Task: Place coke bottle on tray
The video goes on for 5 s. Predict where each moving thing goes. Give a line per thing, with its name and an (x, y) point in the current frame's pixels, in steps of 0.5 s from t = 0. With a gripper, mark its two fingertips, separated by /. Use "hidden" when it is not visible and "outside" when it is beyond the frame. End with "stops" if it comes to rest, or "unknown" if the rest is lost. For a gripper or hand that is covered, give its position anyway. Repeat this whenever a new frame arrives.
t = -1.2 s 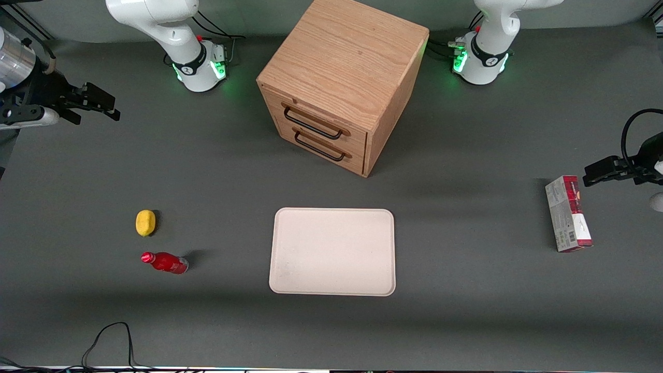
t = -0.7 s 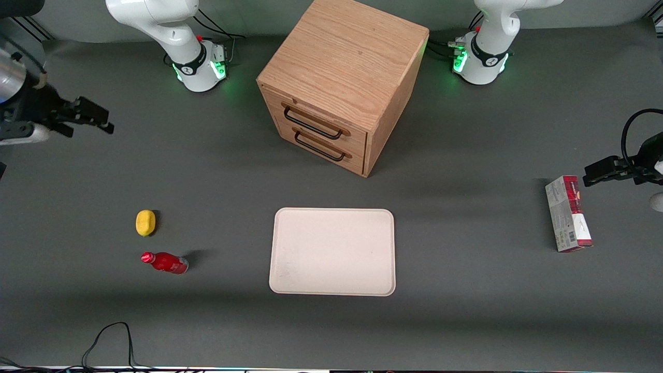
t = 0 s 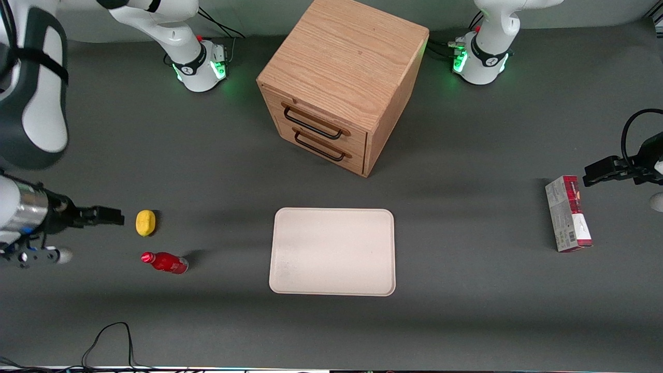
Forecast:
red coke bottle: (167, 262) (167, 262) (167, 262) (165, 260) (151, 244) (147, 222) (224, 232) (267, 247) (281, 268) (286, 271) (287, 271)
gripper: (84, 222)/(121, 219) (115, 259)/(148, 258) (136, 260)/(166, 259) (145, 261)/(160, 261) (126, 243)/(137, 242) (110, 221)/(124, 219) (213, 226)/(226, 225) (249, 244)/(261, 243) (267, 265)/(278, 264) (267, 267)/(286, 264) (254, 266)/(287, 263)

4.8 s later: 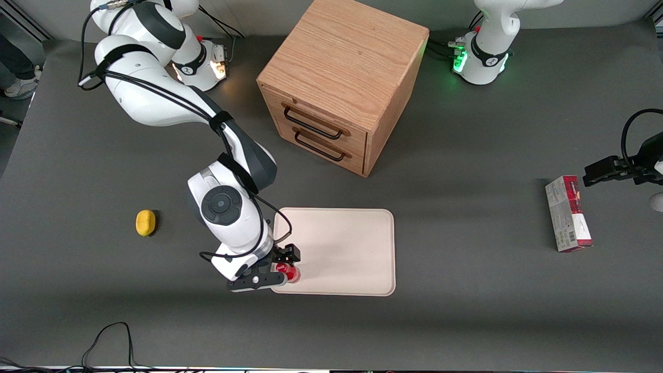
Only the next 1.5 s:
gripper: (259, 269)/(291, 264) (211, 238)/(247, 239) (111, 179)/(148, 181) unknown

